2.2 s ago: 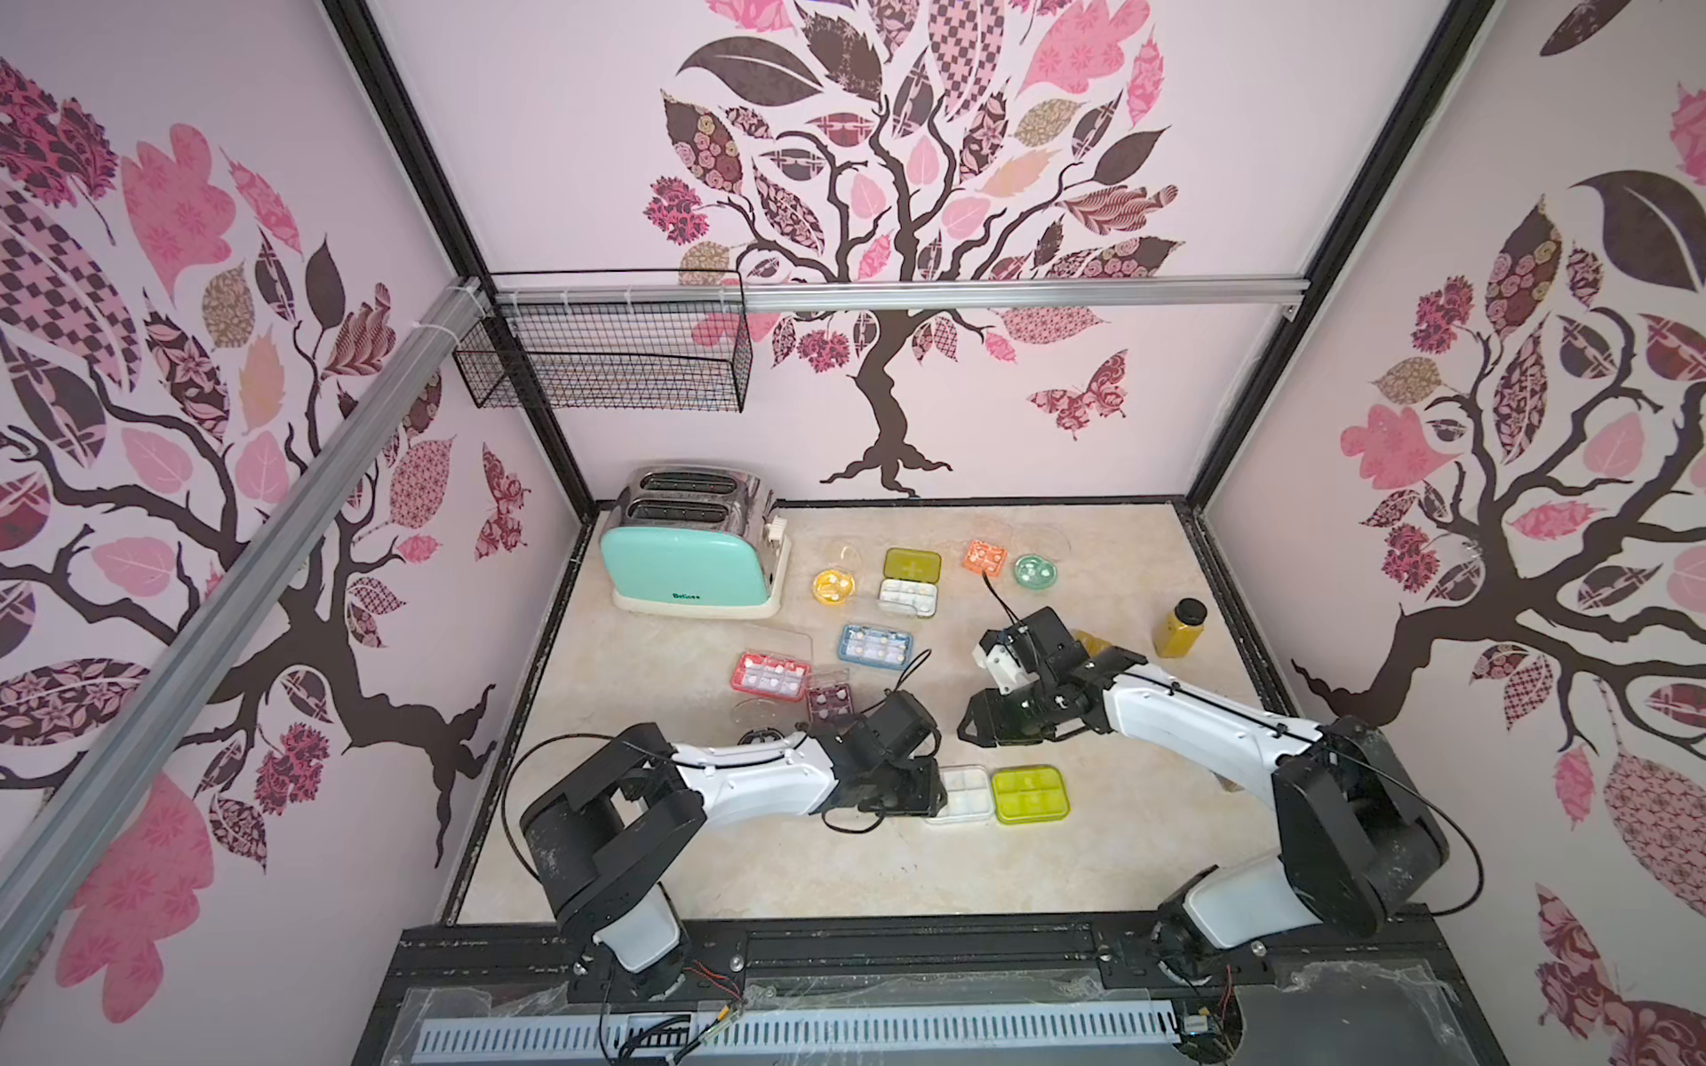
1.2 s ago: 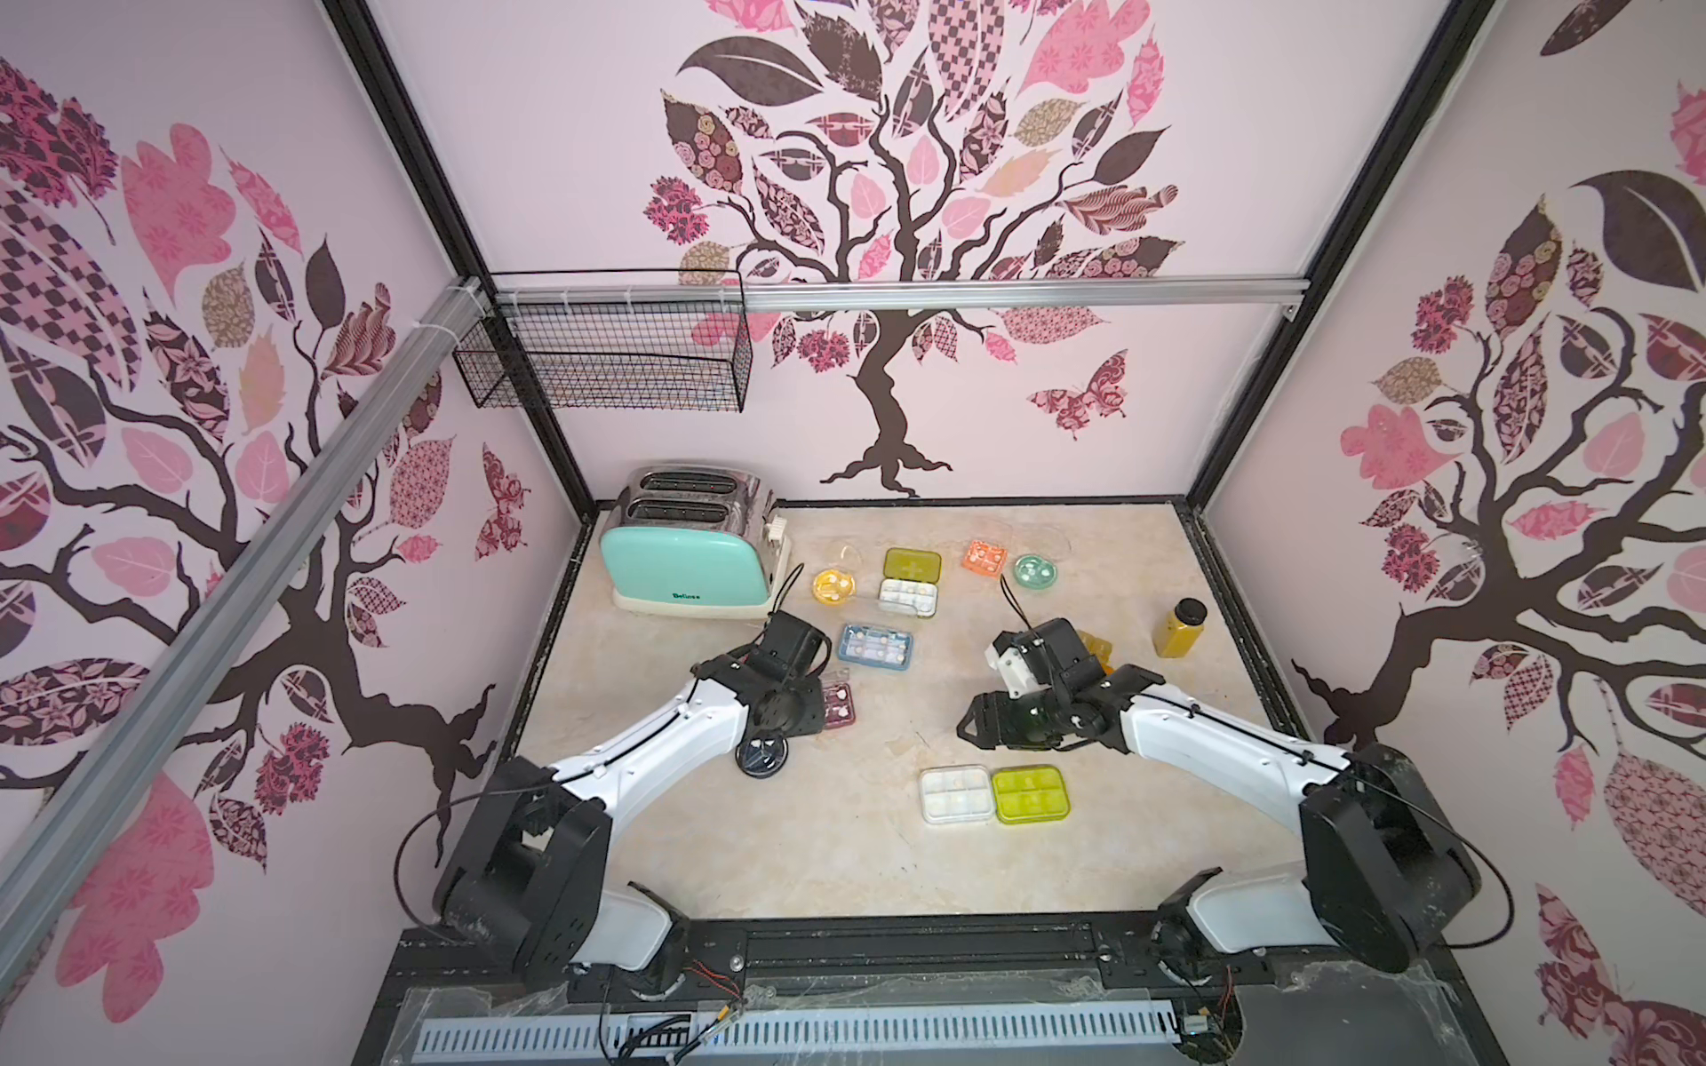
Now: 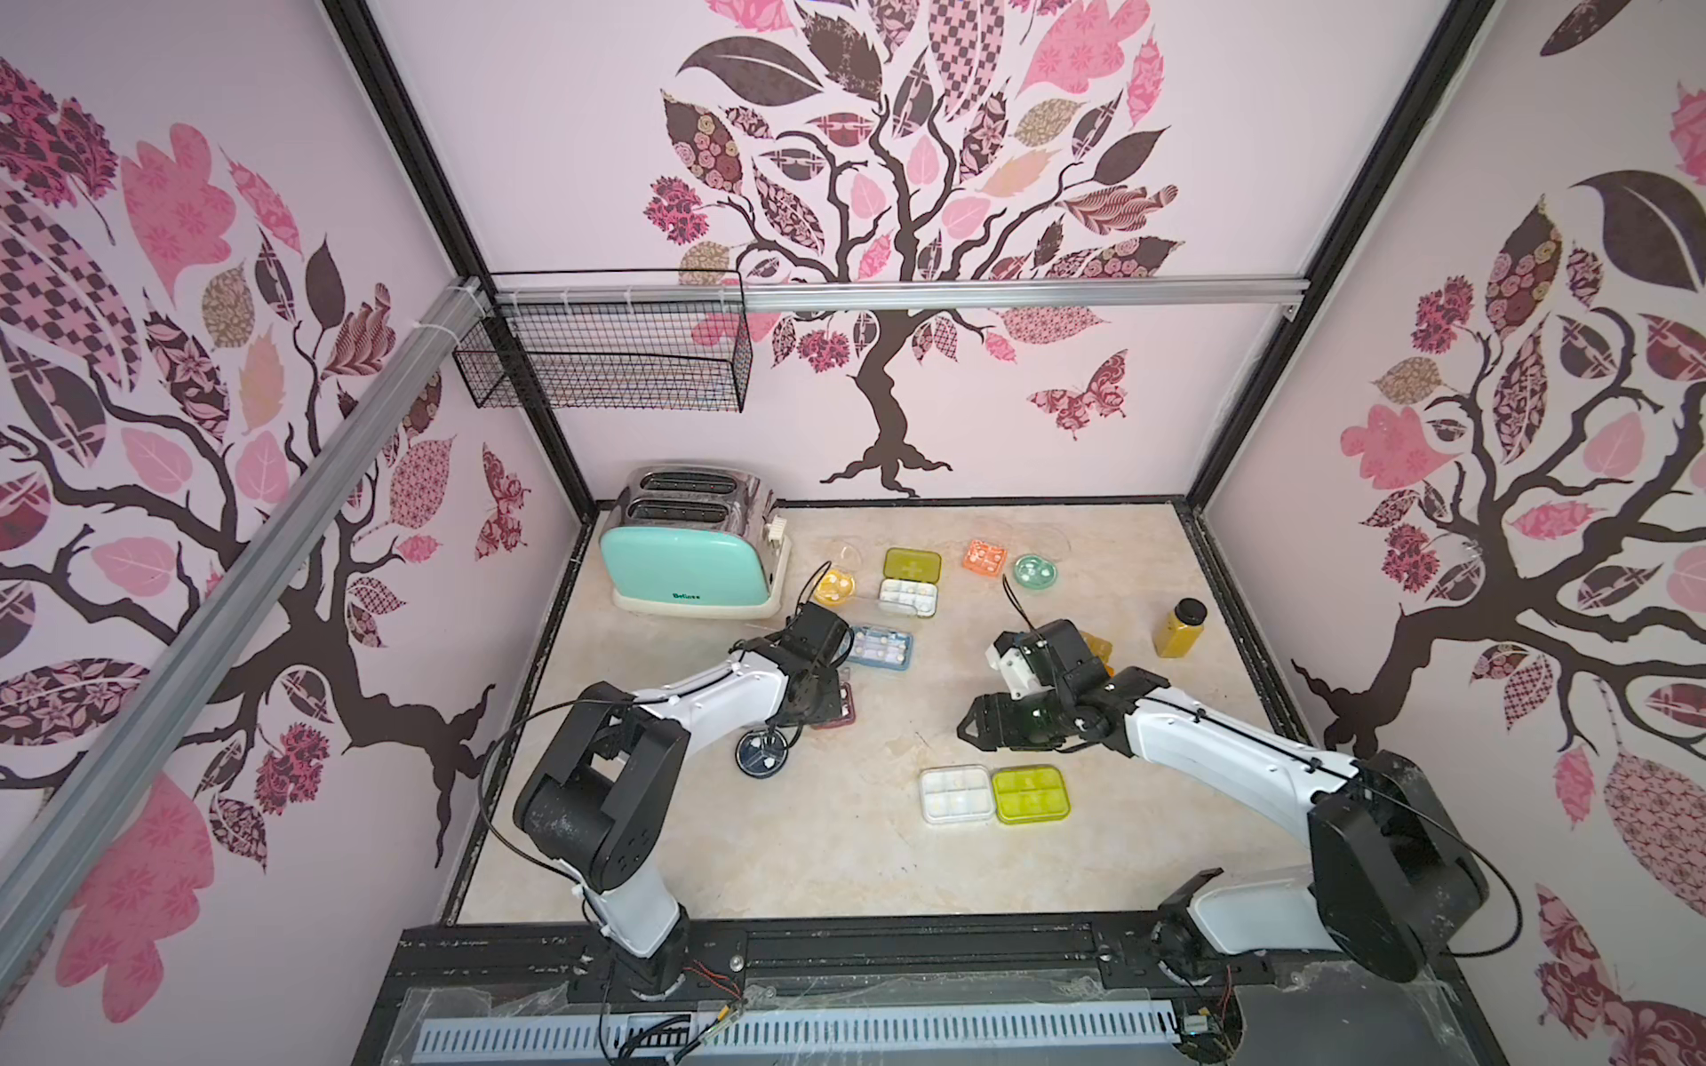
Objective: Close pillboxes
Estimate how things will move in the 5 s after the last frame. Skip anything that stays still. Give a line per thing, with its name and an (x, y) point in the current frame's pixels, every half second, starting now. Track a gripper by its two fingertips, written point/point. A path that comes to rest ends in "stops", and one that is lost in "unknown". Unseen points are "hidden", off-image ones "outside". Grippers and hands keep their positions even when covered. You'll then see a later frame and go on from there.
maroon square pillbox: (829, 704) (829, 704) (829, 704) (834, 704) (838, 704) (840, 705) (842, 706) (843, 707) (848, 714) (872, 735) (881, 764)
robot's left gripper: (807, 707)/(819, 706) (804, 710)/(820, 708) (806, 715)/(814, 715) (813, 721)/(825, 720) (814, 721)/(821, 721) (840, 730)/(846, 730) (820, 724)/(839, 723) (813, 721)/(830, 718) (820, 723)/(827, 722) (847, 741)/(852, 741) (856, 775)/(859, 775)

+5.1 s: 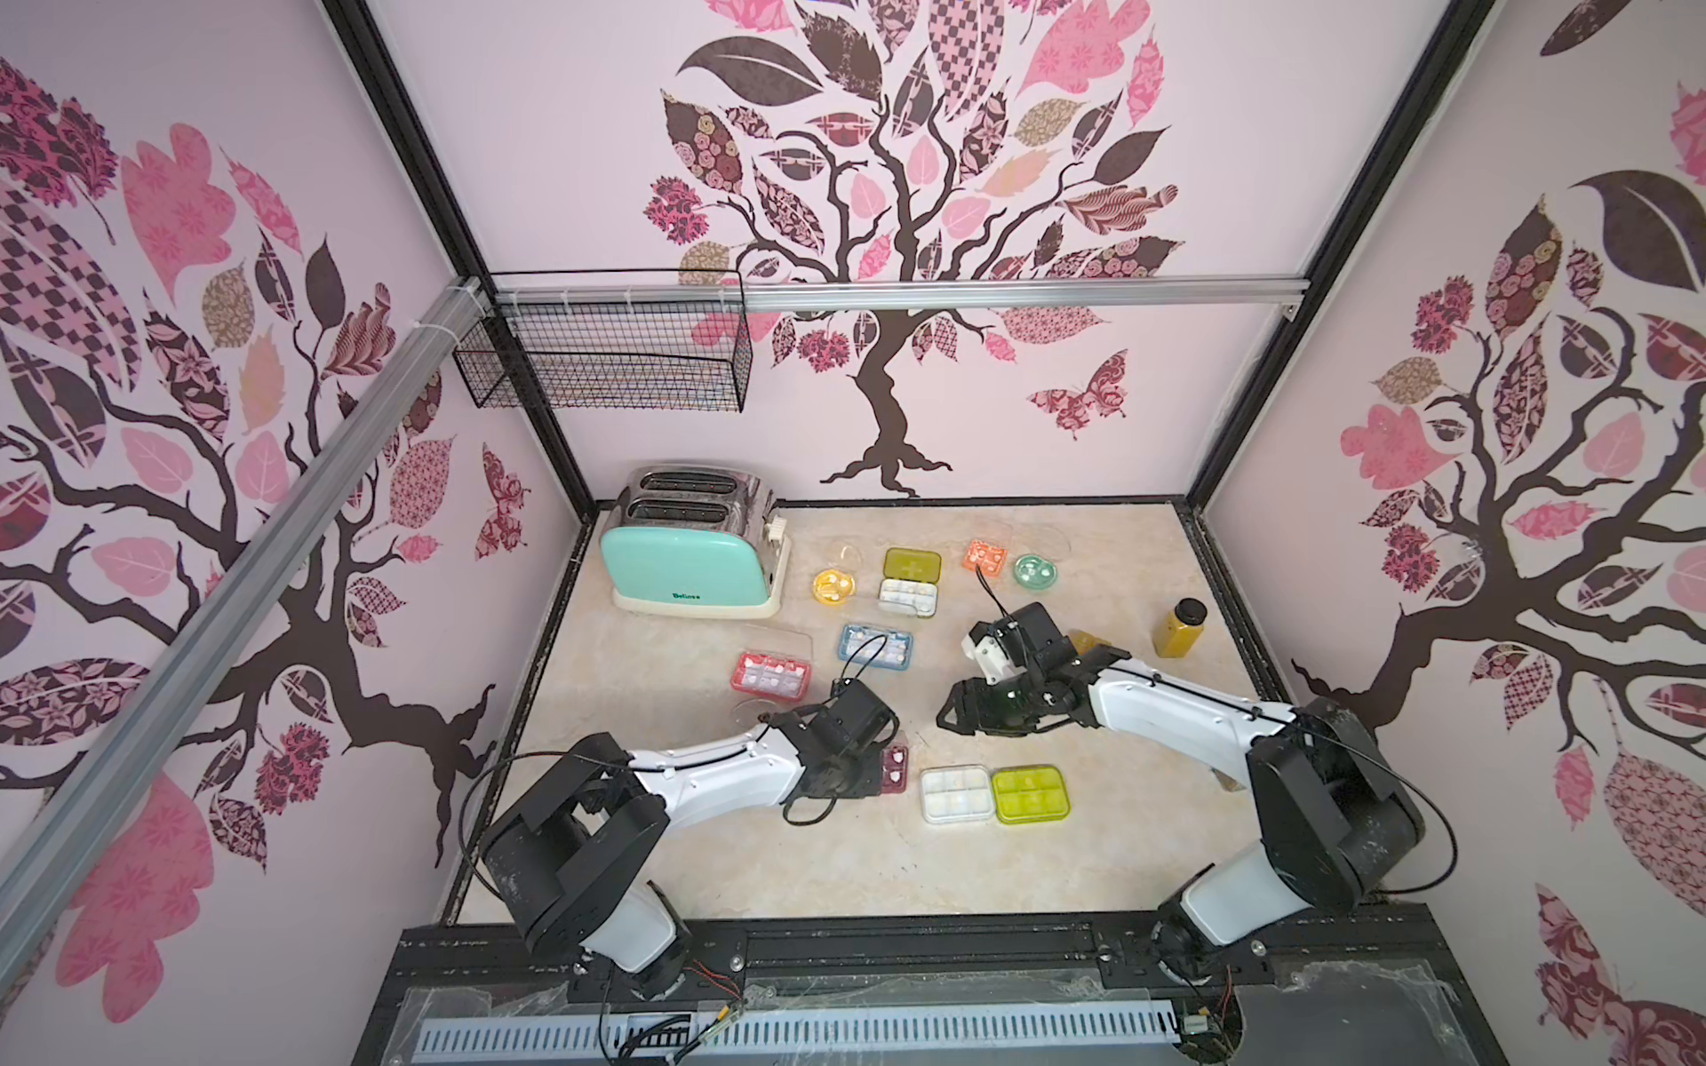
robot's left gripper: (859, 776)/(862, 776) (859, 767)/(873, 767) (848, 820)/(858, 820) (858, 805)/(865, 805) stops
robot's right gripper: (937, 723)/(968, 725) (912, 709)/(936, 709) (902, 725)/(921, 723) (897, 735)/(917, 731) (893, 743)/(912, 739) (889, 749)/(908, 744) (888, 760)/(912, 753) (894, 741)/(917, 733) (886, 742)/(909, 735) stops

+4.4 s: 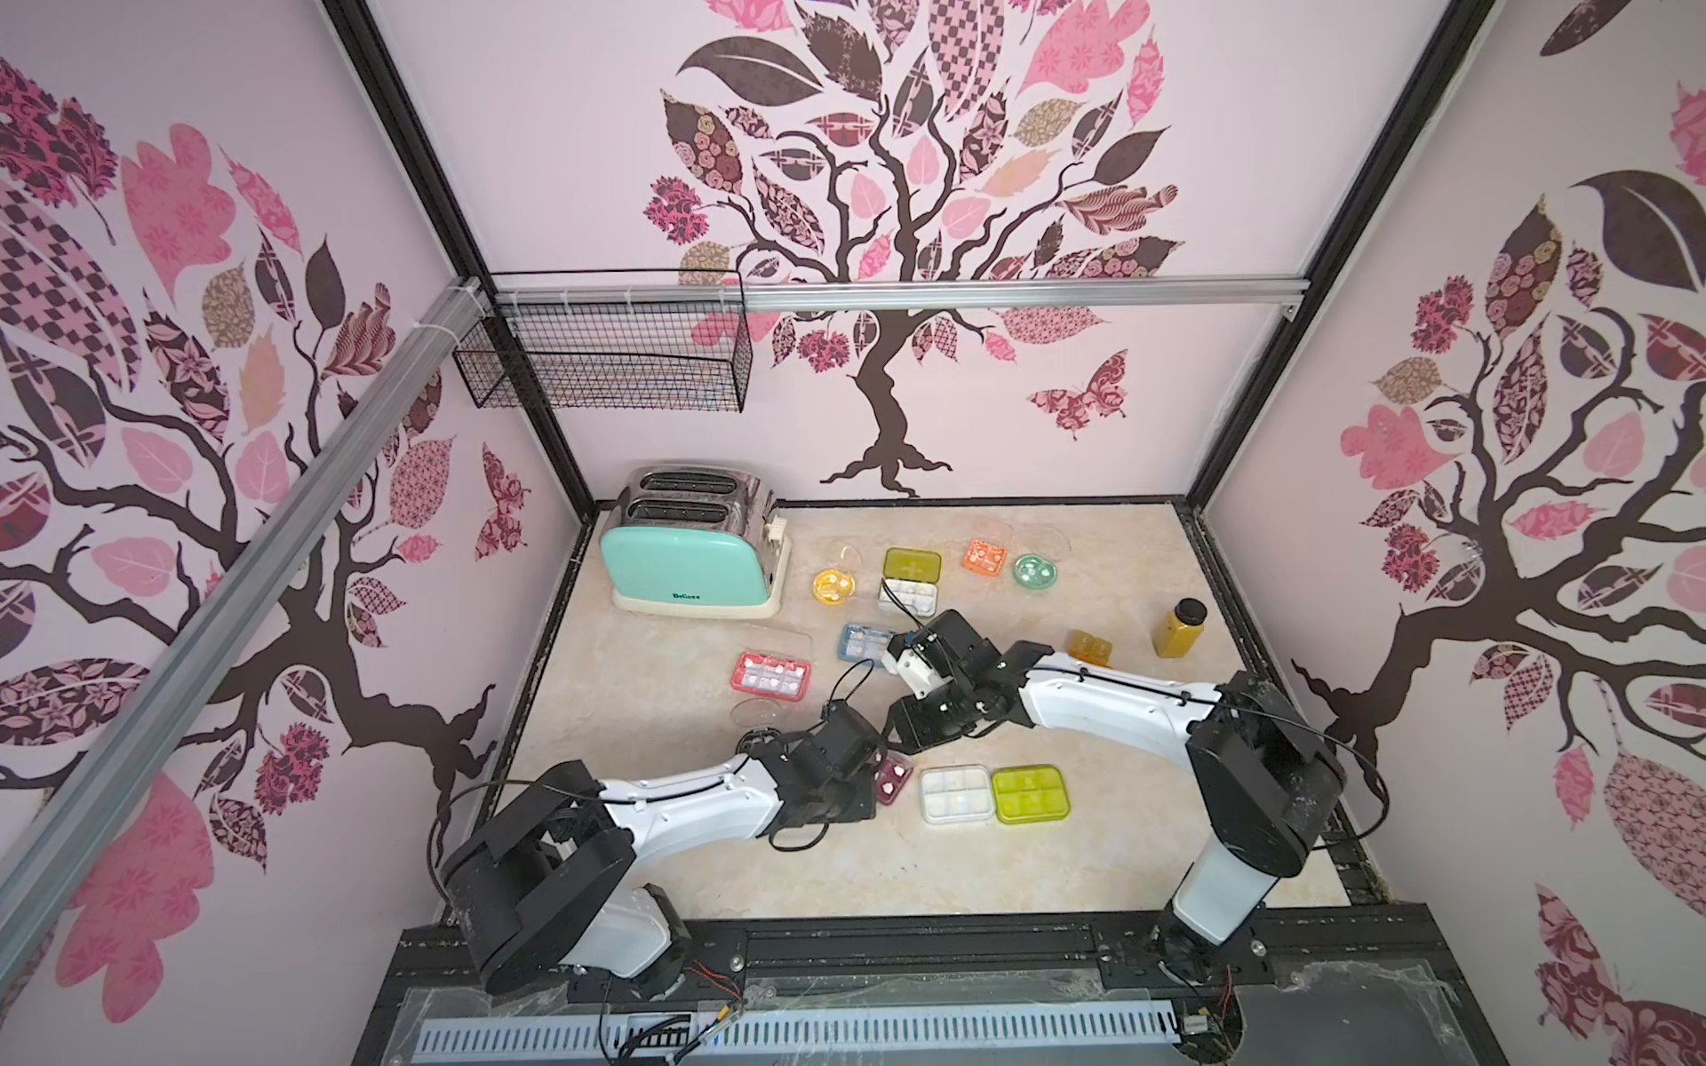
robot's left gripper: (859, 798)/(863, 797) (859, 798)/(863, 797) (866, 787)/(870, 787) (840, 778)/(866, 778) (852, 760)/(890, 763) (843, 776)/(869, 778) (852, 773)/(874, 774) (847, 753)/(880, 756) (859, 728)/(896, 731) (867, 740)/(903, 742) (874, 779)/(911, 777)
robot's right gripper: (881, 744)/(902, 738) (877, 748)/(898, 742) (880, 761)/(902, 755) (883, 769)/(905, 763) (885, 770)/(908, 763) (885, 771)/(908, 765) (887, 774)/(907, 768) (890, 744)/(916, 736) (921, 733)/(946, 728) stops

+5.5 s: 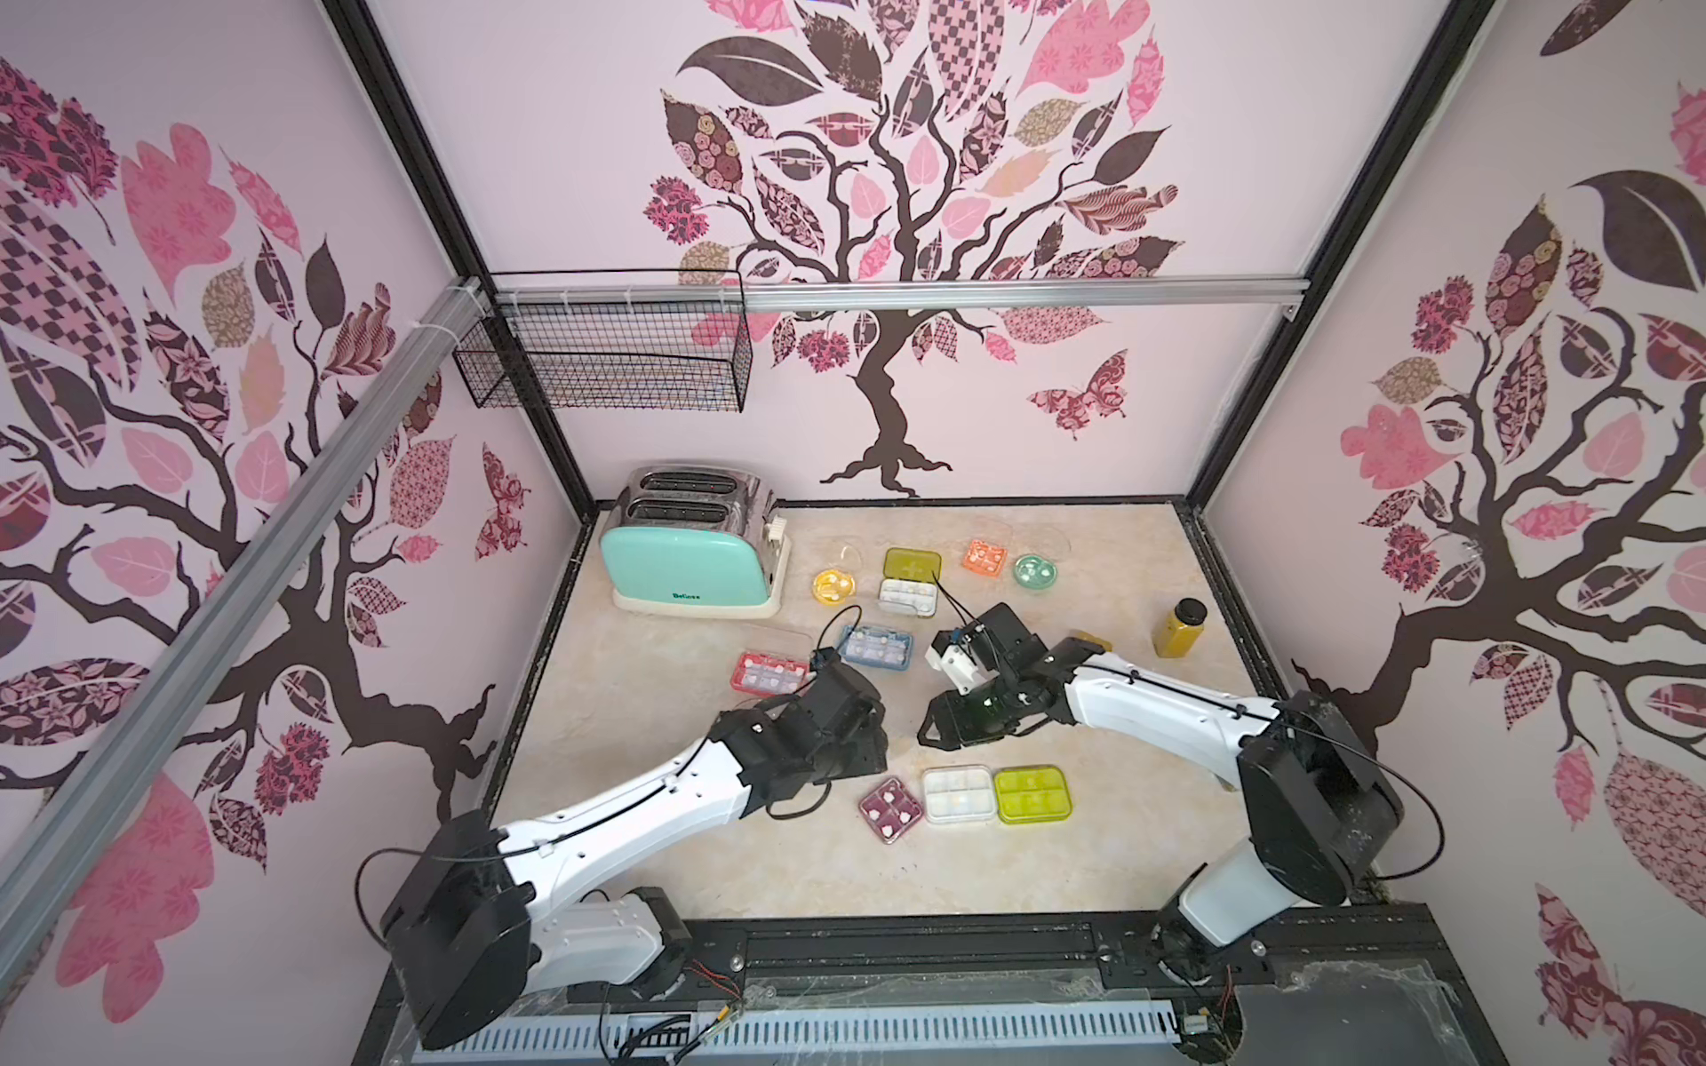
dark blue round pillbox: hidden (762, 752) (762, 752) (762, 752) (762, 750) (768, 742) (794, 732) (866, 724) (892, 726) (904, 731) (907, 733)
robot's left gripper: (845, 747)/(885, 741) (708, 751)/(736, 737) (724, 750)/(744, 737) (728, 758)/(744, 749) (733, 760)/(740, 755) (739, 748)/(742, 747) (774, 738)/(777, 737) (835, 727)/(837, 727) (879, 720)/(881, 721) stops
robot's right gripper: (919, 741)/(943, 737) (917, 739)/(942, 734) (925, 750)/(949, 746) (925, 752)/(949, 748) (925, 752)/(949, 748) (930, 753)/(955, 749) (933, 749)/(958, 745) (966, 721)/(991, 721) (988, 710)/(1012, 712) (973, 706)/(1007, 713) (952, 697)/(982, 708)

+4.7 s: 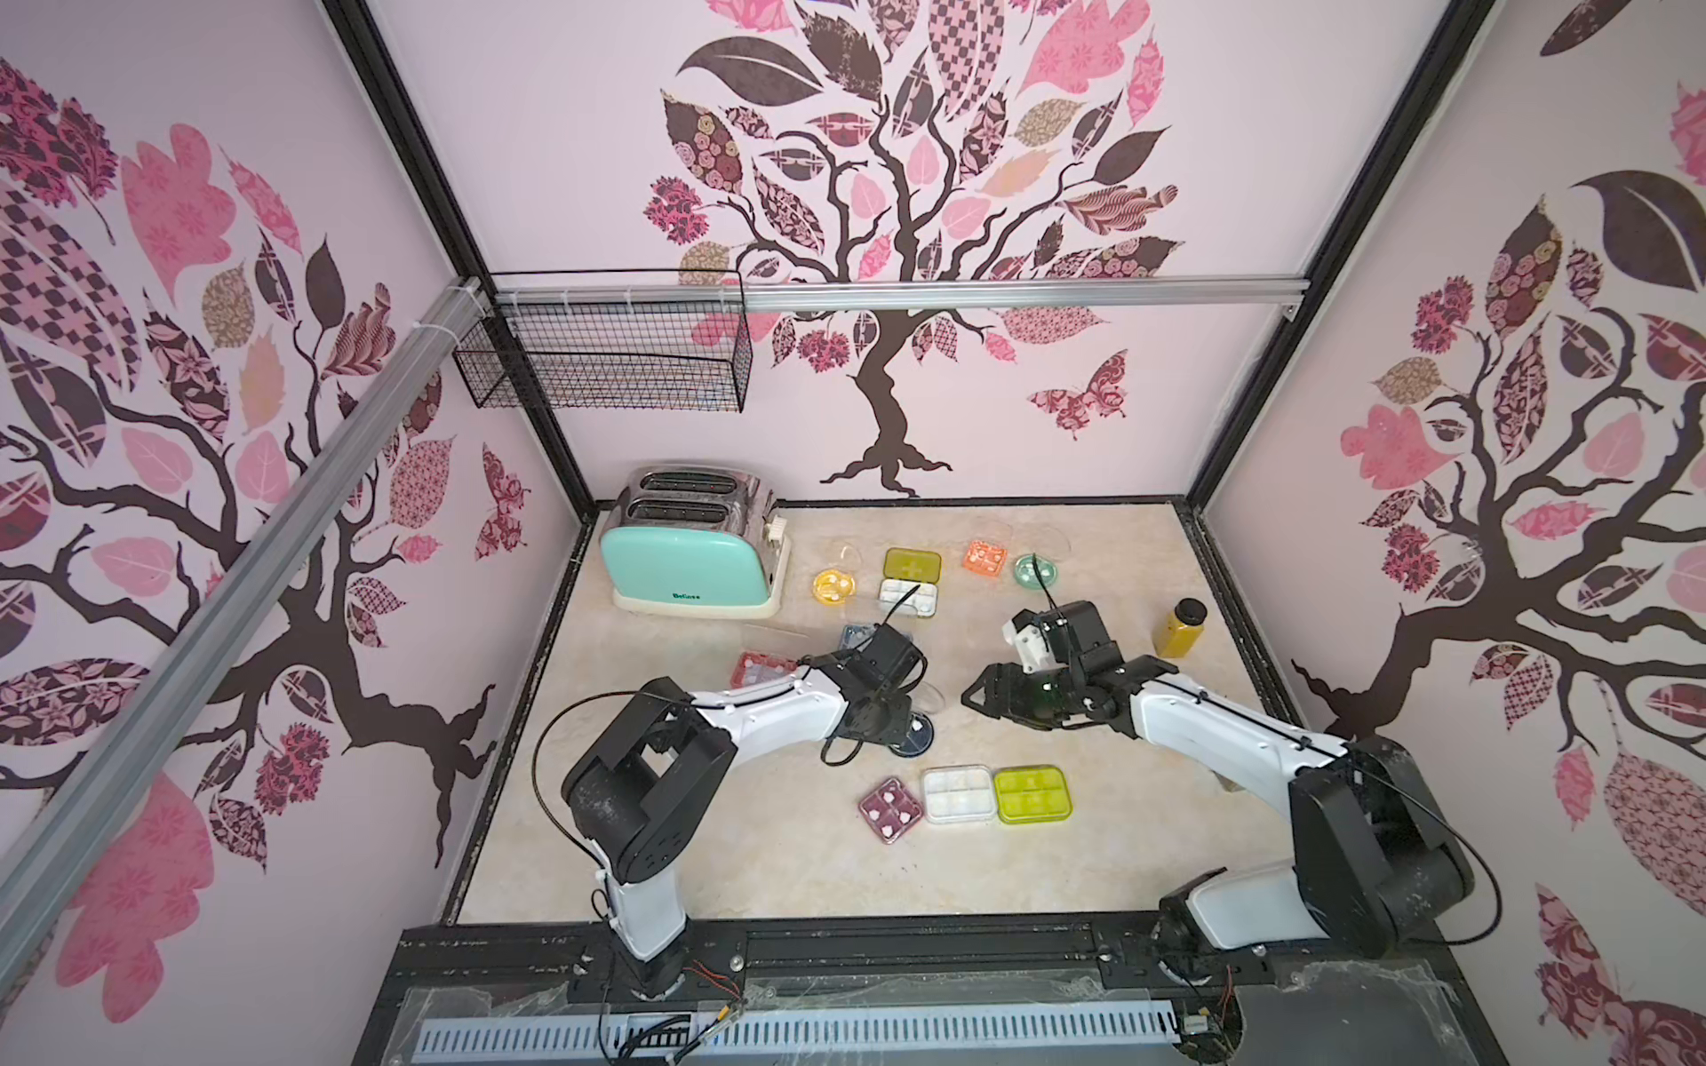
robot's left gripper: (881, 723)/(888, 724) (861, 732)/(875, 733) (871, 761)/(882, 761) stops
robot's right gripper: (962, 699)/(994, 709) (945, 682)/(974, 693) (917, 667)/(941, 666) (930, 678)/(942, 676) (921, 681)/(938, 677) (917, 684)/(934, 680) (916, 684)/(929, 680) (914, 685)/(925, 682) (918, 685)/(930, 681) (912, 674)/(931, 664) (909, 686)/(924, 677)

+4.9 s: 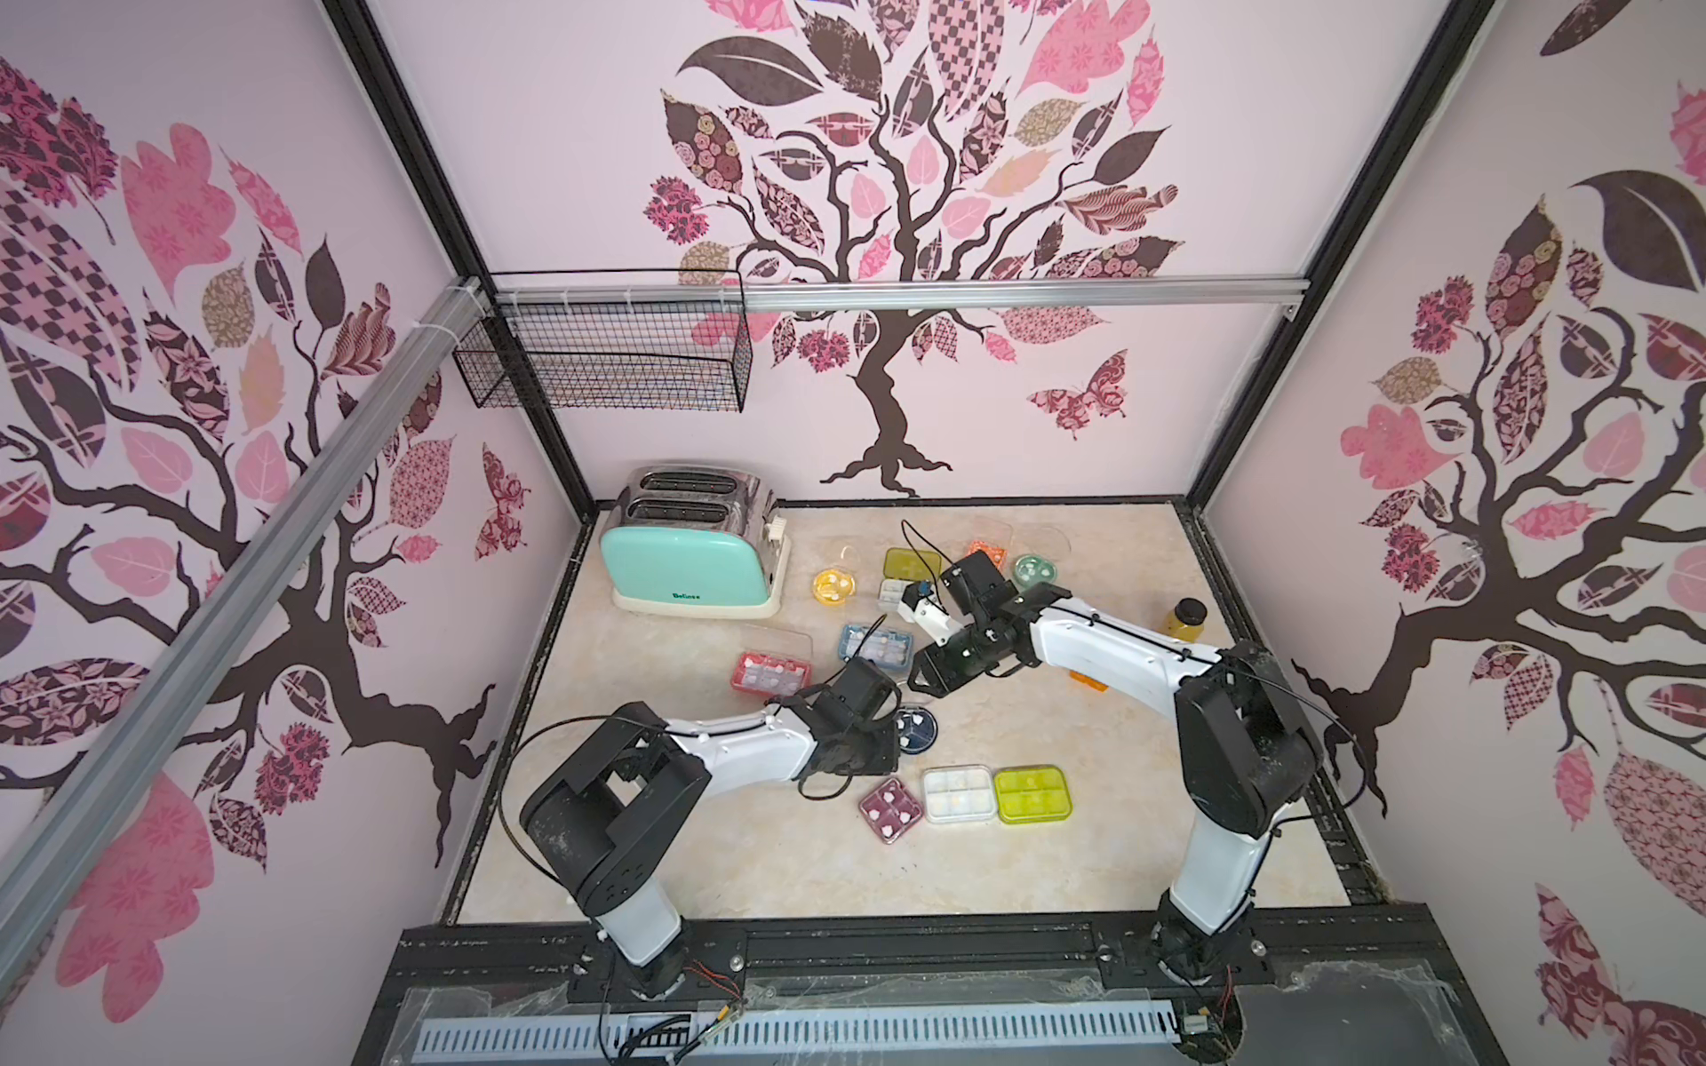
robot's right gripper: (909, 687)/(926, 677) (908, 682)/(920, 675) (911, 689)/(922, 683) (914, 714)/(925, 708) (918, 711)/(934, 701) (924, 712)/(936, 704) (928, 714)/(936, 710) (927, 717)/(935, 713) (921, 737)/(931, 733) (924, 739)/(935, 735) (935, 728)/(966, 718)

